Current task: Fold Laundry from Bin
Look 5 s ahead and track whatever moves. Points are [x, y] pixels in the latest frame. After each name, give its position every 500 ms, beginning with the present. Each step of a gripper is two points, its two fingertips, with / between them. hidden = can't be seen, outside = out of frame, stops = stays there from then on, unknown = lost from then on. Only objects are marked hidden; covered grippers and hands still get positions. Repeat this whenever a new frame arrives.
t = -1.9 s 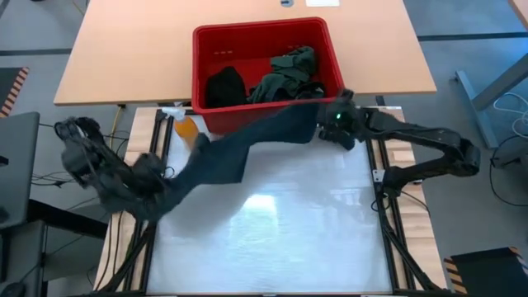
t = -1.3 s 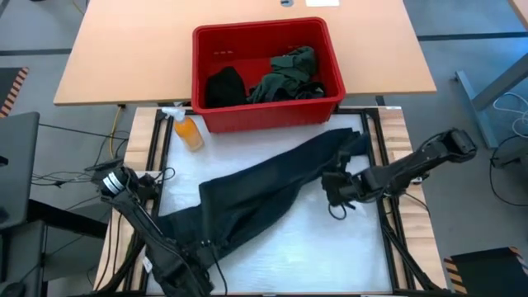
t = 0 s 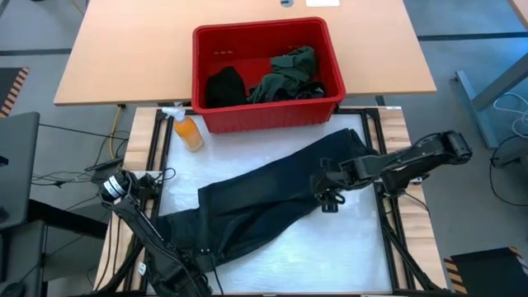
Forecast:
dark blue jeans: [255, 203] [255, 205] [257, 205] [257, 214] [257, 215] [262, 207] [267, 198] [272, 191] [277, 188] stops
left gripper: [195, 261]/[196, 262] [191, 262]/[193, 264] [191, 262]/[192, 264] [191, 262]/[192, 264] [191, 262]/[192, 264] [196, 245]/[199, 247] [201, 227]/[206, 229] [205, 213]/[212, 216] [207, 216]/[215, 219] stops
right gripper: [316, 179]/[318, 191] [300, 186]/[306, 199] [312, 181]/[314, 184] [319, 183]/[320, 186] [318, 196]/[319, 199] [297, 200]/[299, 206] [276, 205]/[278, 214] [258, 209]/[260, 220] [253, 213]/[254, 221] [253, 216]/[254, 220] [251, 219]/[251, 222]

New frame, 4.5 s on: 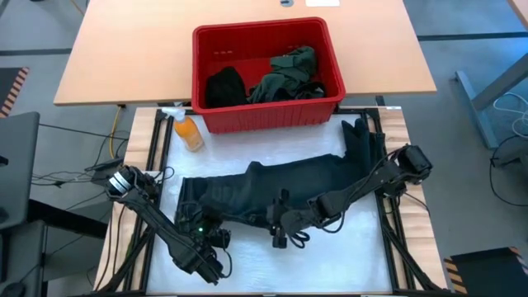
dark blue jeans: [278, 187] [278, 188] [279, 190] [281, 194] [282, 197] [283, 198] stops
left gripper: [209, 216]/[214, 219] [210, 216]/[213, 218] [212, 217]/[214, 219] [200, 234]/[202, 236] [193, 244]/[195, 248] [194, 238]/[196, 247] [191, 233]/[191, 247] [195, 229]/[196, 240] [201, 228]/[201, 232] stops
right gripper: [253, 216]/[254, 220] [251, 219]/[251, 222] [253, 223]/[253, 225] [257, 229]/[258, 232] [260, 234]/[261, 237] [262, 236]/[262, 238] [262, 236]/[262, 238] [262, 237]/[263, 239] [262, 237]/[263, 239] [264, 234]/[264, 236] [271, 233]/[273, 238]

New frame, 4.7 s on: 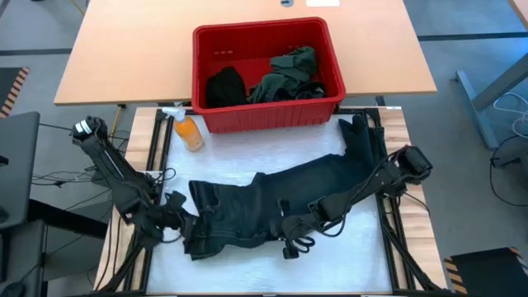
dark blue jeans: [285, 196] [286, 203] [288, 209] [281, 207] [271, 207] [263, 211] [262, 212] [263, 213] [261, 213] [257, 214] [254, 214]
left gripper: [200, 223]/[200, 225] [202, 231]/[201, 233] [204, 238]/[203, 241] [198, 242]/[198, 244] [196, 257]/[196, 260] [177, 270]/[177, 273] [173, 265]/[172, 270] [179, 259]/[174, 267] [185, 264]/[177, 271] [183, 264]/[174, 270] [202, 251]/[192, 259]
right gripper: [264, 233]/[265, 235] [276, 233]/[278, 240] [289, 234]/[292, 244] [291, 235]/[295, 246] [281, 233]/[285, 245] [268, 237]/[272, 246] [261, 245]/[265, 252] [272, 239]/[276, 246] [283, 223]/[288, 231] [296, 198]/[300, 207] [302, 178]/[305, 185]

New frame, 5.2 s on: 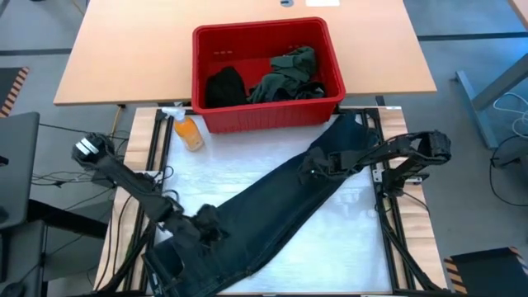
left gripper: [216, 244]/[206, 252] [216, 249]/[209, 255] [215, 252]/[210, 256] [214, 252]/[210, 256] [219, 250]/[214, 254] [224, 242]/[219, 246] [222, 241]/[218, 245] [222, 241]/[218, 245] [222, 241]/[218, 245] [222, 241]/[218, 245] [222, 229]/[218, 233]
right gripper: [302, 172]/[305, 179] [306, 165]/[308, 171] [314, 154]/[316, 160] [325, 142]/[328, 148] [347, 130]/[352, 134] [335, 134]/[339, 140] [329, 144]/[332, 154] [330, 150]/[332, 160] [332, 155]/[333, 166] [332, 160]/[332, 171] [331, 163]/[332, 166]

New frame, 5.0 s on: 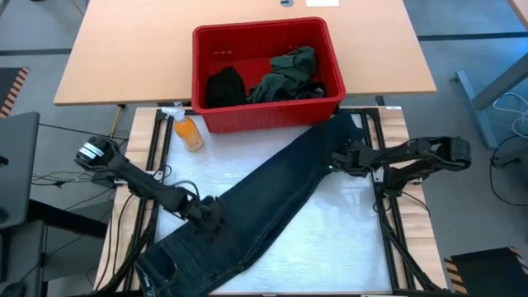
dark blue jeans: [249, 210] [257, 210] [286, 201] [286, 202] [274, 211] [257, 224] [250, 230] stops
left gripper: [222, 229]/[218, 233] [256, 204]/[253, 208] [290, 197]/[288, 201] [290, 166]/[288, 171] [234, 158]/[231, 164] [187, 147]/[185, 153] [190, 163]/[187, 170] [194, 170]/[191, 177] [218, 195]/[207, 206] [254, 205]/[242, 221] [270, 213]/[262, 226]
right gripper: [331, 163]/[332, 166] [340, 146]/[341, 148] [356, 120]/[355, 123] [353, 130]/[353, 133] [326, 153]/[325, 156] [271, 197]/[270, 200] [231, 225]/[230, 228] [223, 230]/[223, 237] [262, 229]/[264, 240] [282, 223]/[286, 234] [291, 220]/[295, 227]

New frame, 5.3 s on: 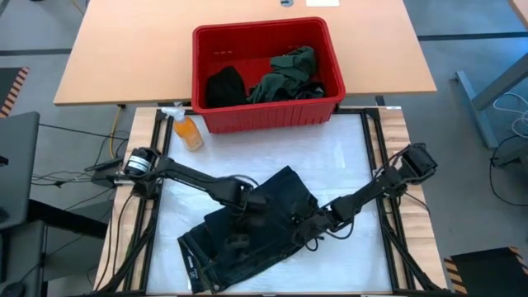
left gripper: [261, 219]/[256, 225] [221, 251]/[217, 254] [239, 238]/[233, 246] [257, 230]/[251, 237] [232, 235]/[228, 239] [196, 242]/[194, 246] [217, 240]/[211, 247] [206, 240]/[202, 246] [200, 239]/[198, 244] [208, 246]/[204, 252] [212, 259]/[208, 265]
right gripper: [293, 221]/[295, 225] [292, 220]/[295, 224] [292, 219]/[294, 223] [291, 219]/[294, 223] [291, 219]/[294, 223] [291, 219]/[294, 223] [283, 217]/[286, 223] [276, 222]/[280, 229] [271, 226]/[274, 233] [269, 235]/[273, 241] [270, 247]/[273, 253]

